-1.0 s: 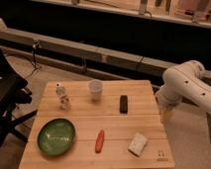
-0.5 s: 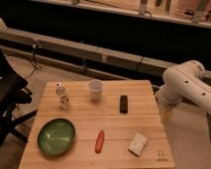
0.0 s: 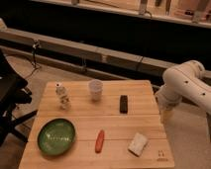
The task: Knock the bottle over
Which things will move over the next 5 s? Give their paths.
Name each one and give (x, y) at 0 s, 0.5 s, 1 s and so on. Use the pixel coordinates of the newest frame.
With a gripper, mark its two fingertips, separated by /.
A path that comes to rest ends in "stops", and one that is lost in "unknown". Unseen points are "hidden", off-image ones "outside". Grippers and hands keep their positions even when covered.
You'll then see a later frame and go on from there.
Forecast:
robot's right gripper: (164, 122)/(157, 98) (164, 122)/(157, 98) (164, 122)/(157, 98) (163, 122)/(157, 98) (163, 123)/(157, 99) (163, 123)/(156, 99) (160, 118)/(152, 95) (143, 111)/(132, 90) (134, 112)/(122, 90) (137, 112)/(125, 91) (136, 111)/(123, 91)

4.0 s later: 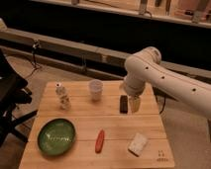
robot's right gripper: (134, 112)/(122, 90) (137, 112)/(125, 91) (136, 111)/(123, 91) (133, 111)/(119, 91) (134, 111)/(120, 91) (133, 111)/(119, 91) (132, 111)/(117, 91) (131, 111)/(116, 91) (131, 111)/(115, 91) (130, 111)/(114, 91) (126, 109)/(109, 91)

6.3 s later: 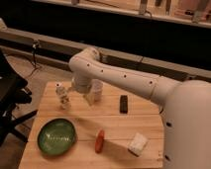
robot's right gripper: (89, 106)/(70, 94) (83, 104)/(71, 96) (73, 99)/(71, 98) (67, 97)/(65, 96) (70, 98)/(69, 97) (68, 98)/(67, 98) (68, 99)/(67, 98) stops

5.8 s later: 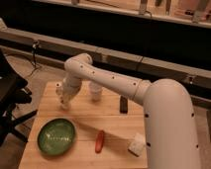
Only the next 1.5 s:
clear plastic bottle with white cap: (63, 96) (61, 96) (55, 97) hidden
robot's right gripper: (68, 101)/(67, 100) (67, 96)/(66, 95) (60, 92)/(59, 91) (57, 93)/(56, 92)

